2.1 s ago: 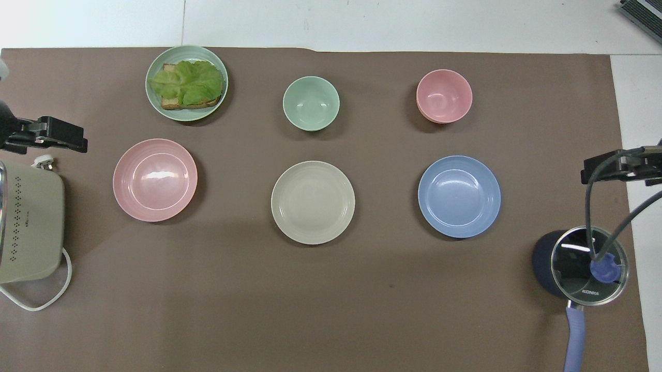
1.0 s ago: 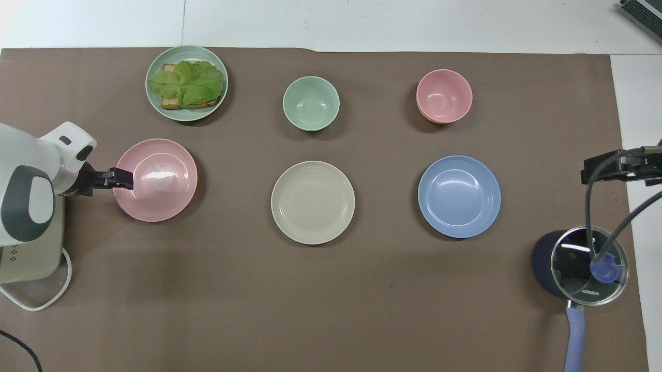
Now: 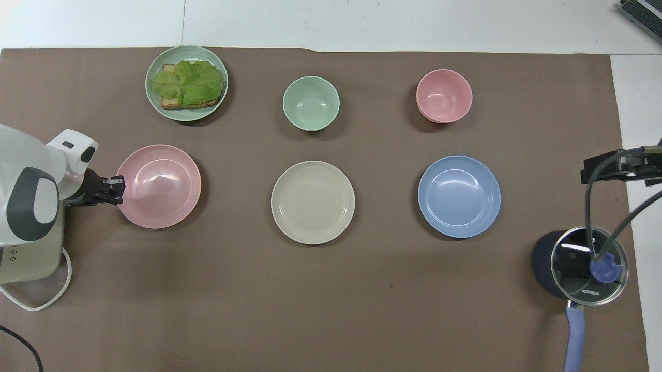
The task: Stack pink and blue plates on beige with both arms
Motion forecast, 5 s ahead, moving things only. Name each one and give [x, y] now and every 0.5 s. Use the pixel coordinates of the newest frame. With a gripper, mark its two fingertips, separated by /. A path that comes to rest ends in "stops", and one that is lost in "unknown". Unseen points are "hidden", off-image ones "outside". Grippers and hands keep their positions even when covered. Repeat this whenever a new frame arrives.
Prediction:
pink plate: [158, 186] [172, 171] [246, 178] [303, 190] [309, 197] [312, 202] stops
robot's left gripper: [118, 198]/[116, 199] [121, 187]/[120, 188] [220, 196]/[218, 197] [262, 205]/[261, 206] [273, 203]/[262, 209] [224, 173]/[185, 188] [105, 164]/[55, 167] [79, 164]/[22, 166] stops
robot's right gripper: [647, 178]/[587, 177] [647, 178]/[587, 177] [647, 178]/[587, 177] [648, 178]/[587, 177] [648, 178]/[588, 177] [648, 178]/[588, 177] [648, 178]/[588, 177] [645, 170]/[585, 168] [589, 174]/[540, 173] [535, 179]/[496, 179] [515, 189]/[484, 189]

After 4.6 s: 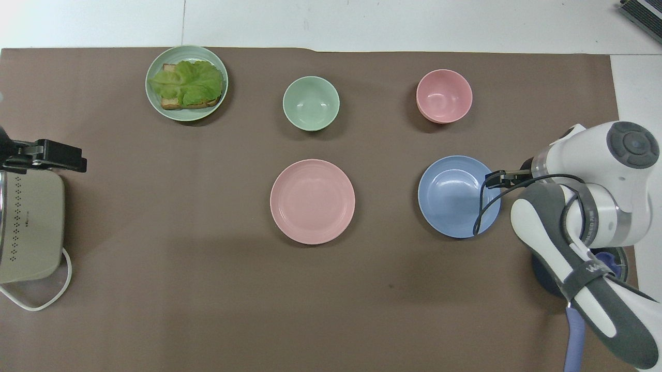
blue plate: [459, 196] [459, 196] [459, 196] [454, 193] [431, 179] [370, 181] [327, 200] [313, 209] stops
robot's left gripper: [79, 164]/[23, 167] [79, 164]/[23, 167] [79, 164]/[23, 167] [79, 164]/[23, 167] [79, 164]/[23, 167] [79, 164]/[23, 167] [89, 165]/[33, 166] [100, 166]/[44, 166] [92, 165]/[36, 166] stops
robot's right gripper: [529, 183]/[491, 183] [517, 189]/[487, 189] [501, 192]/[485, 192] [489, 194]/[487, 194] [474, 178]/[472, 178] [410, 181]/[408, 181] [365, 205]/[363, 205] [356, 209]/[354, 209] [354, 212]/[351, 212] [365, 201]/[342, 198] [427, 163]/[393, 153]

